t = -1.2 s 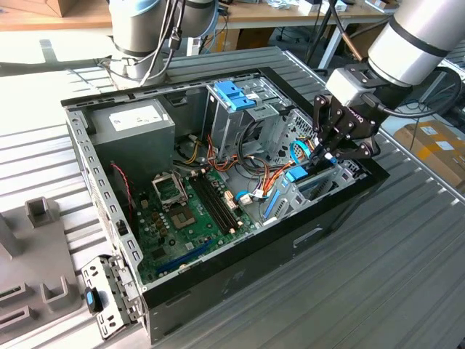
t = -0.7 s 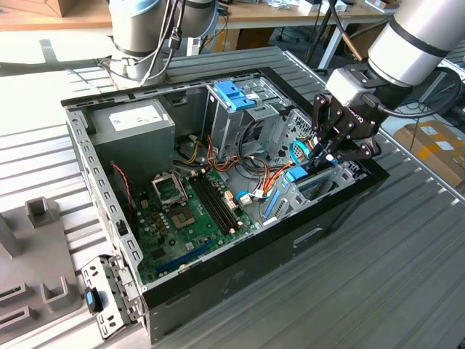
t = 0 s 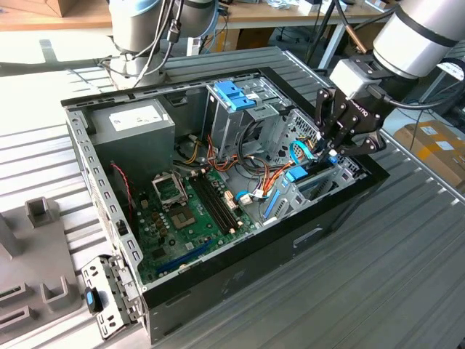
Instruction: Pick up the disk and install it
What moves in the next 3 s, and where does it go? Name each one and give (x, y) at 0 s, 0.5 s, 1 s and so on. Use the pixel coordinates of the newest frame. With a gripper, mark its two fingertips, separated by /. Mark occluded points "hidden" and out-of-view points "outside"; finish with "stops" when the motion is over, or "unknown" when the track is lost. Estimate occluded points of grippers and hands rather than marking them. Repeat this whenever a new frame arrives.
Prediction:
gripper: (317, 151)/(323, 158) (319, 154)/(319, 154) (318, 156)/(318, 156) (317, 157)/(317, 157) (320, 153)/(321, 154) (327, 146)/(328, 147) (330, 143)/(330, 143)

